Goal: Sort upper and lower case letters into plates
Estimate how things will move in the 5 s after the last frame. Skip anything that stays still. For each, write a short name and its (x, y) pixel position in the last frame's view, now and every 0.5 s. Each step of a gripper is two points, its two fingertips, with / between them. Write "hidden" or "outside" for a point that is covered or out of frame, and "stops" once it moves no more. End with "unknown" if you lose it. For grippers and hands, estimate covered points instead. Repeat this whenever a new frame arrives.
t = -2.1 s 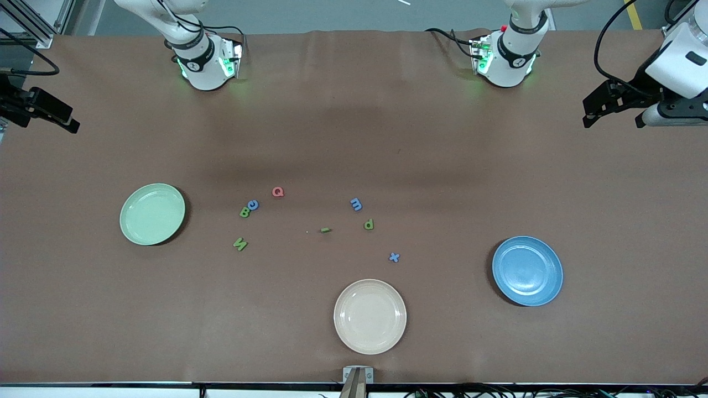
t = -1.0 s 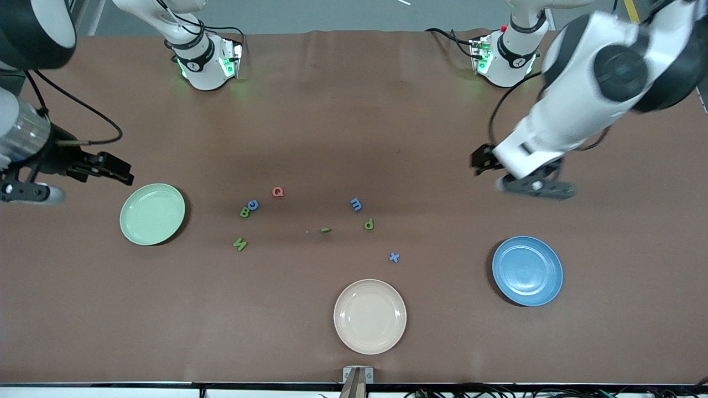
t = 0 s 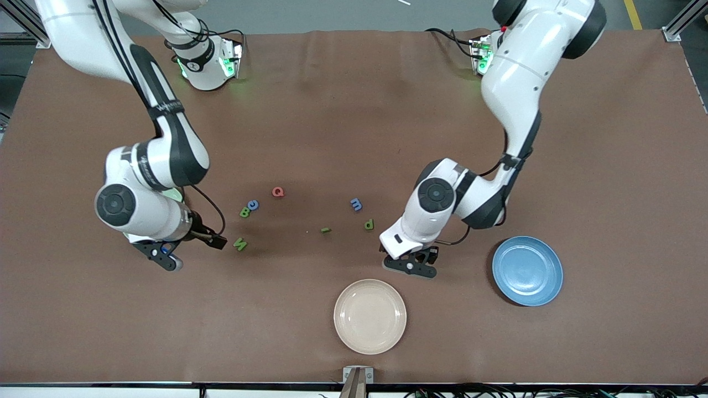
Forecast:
green letter N: (240, 244) (240, 244) (240, 244) (240, 244) (240, 244) (236, 243) (200, 226) (165, 209) stops
robot's left gripper: (389, 256)/(417, 263) (386, 258)/(409, 264) (386, 258)/(398, 261) (397, 259)/(405, 261) (497, 281)/(507, 284) (522, 277)/(538, 282) (457, 256)/(489, 261) (381, 225)/(408, 223) (355, 222)/(374, 219) (357, 226)/(374, 222) (361, 227)/(377, 224)
robot's right gripper: (197, 224)/(222, 241) (218, 235)/(237, 255) (226, 235)/(245, 253) (235, 235)/(250, 248) (240, 239)/(247, 246) (229, 239)/(237, 245) (157, 219)/(166, 222) (160, 207)/(169, 208) (165, 196)/(189, 202) (223, 186)/(248, 199) (263, 191)/(286, 204)

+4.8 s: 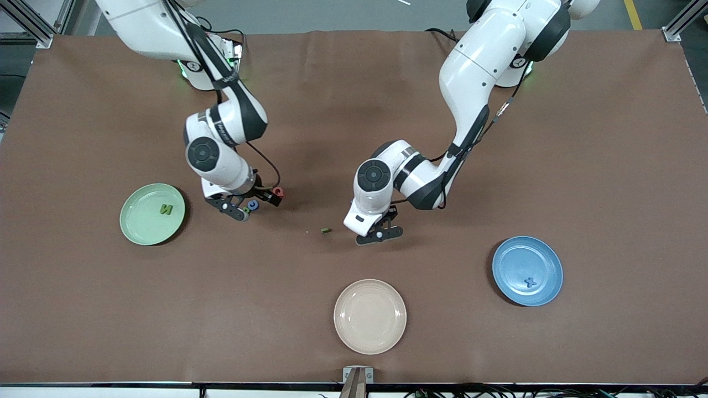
red letter Q: (278, 192) hidden hidden hidden (276, 197) (272, 206) (272, 206) (271, 207) (270, 208) hidden hidden
robot's left gripper: (362, 227)/(379, 223) (359, 229)/(375, 226) (362, 229)/(370, 227) (399, 246)/(408, 245) (498, 265)/(507, 266) (519, 267)/(531, 269) (454, 252)/(485, 256) (371, 214)/(400, 209) (344, 205)/(367, 194) (350, 209)/(363, 201) (363, 222)/(370, 218)
robot's right gripper: (253, 189)/(277, 202) (266, 190)/(289, 202) (266, 186)/(289, 198) (270, 185)/(289, 195) (274, 186)/(285, 192) (277, 188)/(283, 191) (275, 187)/(283, 191) (268, 191)/(279, 197) (266, 198)/(276, 204) (263, 201)/(277, 209) (264, 202)/(280, 211)

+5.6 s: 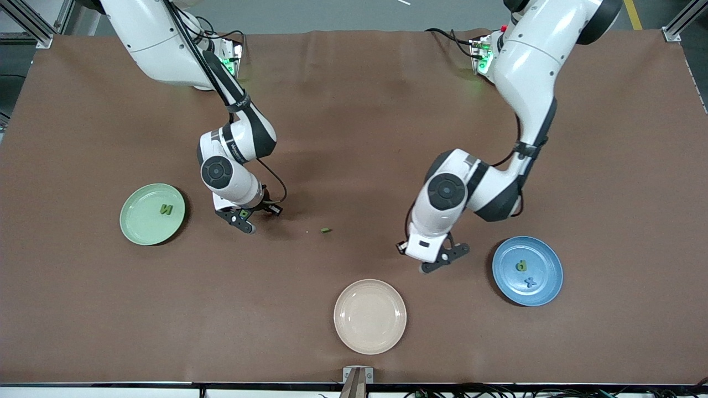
robot's left gripper: (412, 252)/(420, 248) (468, 269)/(476, 266) (505, 272)/(514, 271) (509, 265)/(518, 265) (511, 265)/(527, 264) (464, 258)/(495, 255) (368, 236)/(398, 229) (329, 229)/(353, 221) (318, 229)/(340, 222) (318, 233)/(337, 228) (320, 234)/(336, 230)
robot's right gripper: (266, 205)/(278, 211) (267, 206)/(275, 211) (242, 212)/(251, 217) (182, 207)/(193, 210) (156, 197)/(166, 199) (145, 191)/(155, 192) (143, 194)/(163, 196) (182, 197)/(208, 204) (220, 199)/(243, 208) (229, 205)/(251, 215) (242, 210)/(252, 214)

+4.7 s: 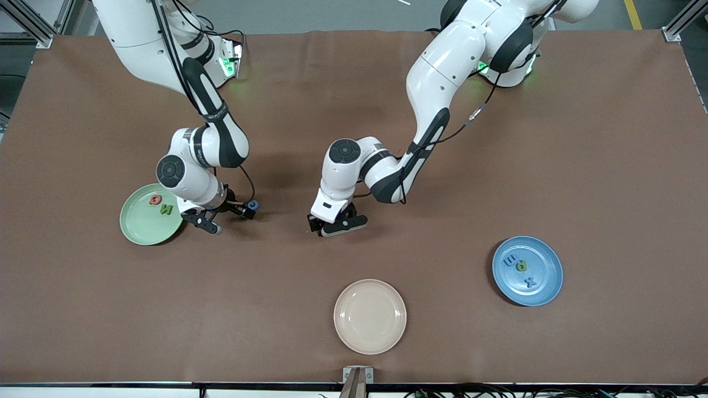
robot's left gripper: (318, 234)/(337, 229) (321, 234)/(335, 231) (322, 234)/(333, 231) (323, 234)/(331, 232) (333, 242)/(342, 238) (411, 262)/(422, 259) (495, 260)/(505, 257) (514, 249)/(523, 247) (511, 256)/(533, 251) (519, 264)/(552, 259) (552, 250)/(591, 243)
robot's right gripper: (232, 206)/(252, 215) (243, 210)/(251, 214) (220, 211)/(227, 213) (151, 208)/(159, 209) (146, 207)/(153, 208) (143, 209)/(160, 211) (189, 204)/(215, 211) (236, 194)/(260, 204) (242, 194)/(266, 204) (244, 198)/(261, 206) (248, 201)/(257, 205)

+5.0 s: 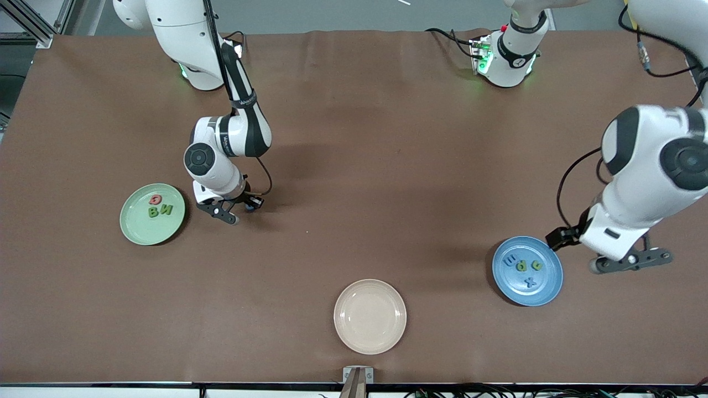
blue letter G: (253, 205) (247, 206) hidden (174, 214) stops
robot's left gripper: (556, 246)/(596, 240) (593, 183)/(642, 178) (592, 137)/(640, 134) (590, 136)/(638, 134) (590, 134)/(638, 132) (588, 134)/(635, 132) (587, 134)/(635, 132) (588, 136)/(635, 134) (583, 138)/(629, 136) (584, 136)/(630, 134) (592, 138)/(640, 135)
robot's right gripper: (248, 201)/(257, 205) (226, 203)/(235, 206) (150, 209)/(160, 210) (172, 212)/(181, 213) (159, 210)/(182, 214) (129, 184)/(158, 187) (108, 175)/(140, 178) (95, 193)/(126, 196) (74, 157)/(115, 161) (59, 147)/(101, 151) (44, 148)/(88, 151)

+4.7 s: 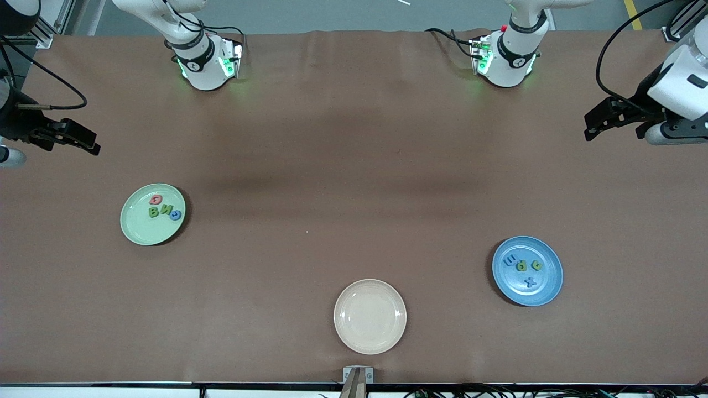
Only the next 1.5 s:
robot's right gripper: (54, 148)/(97, 151) (40, 149)/(85, 153) (32, 149)/(77, 152) (33, 150)/(80, 153)

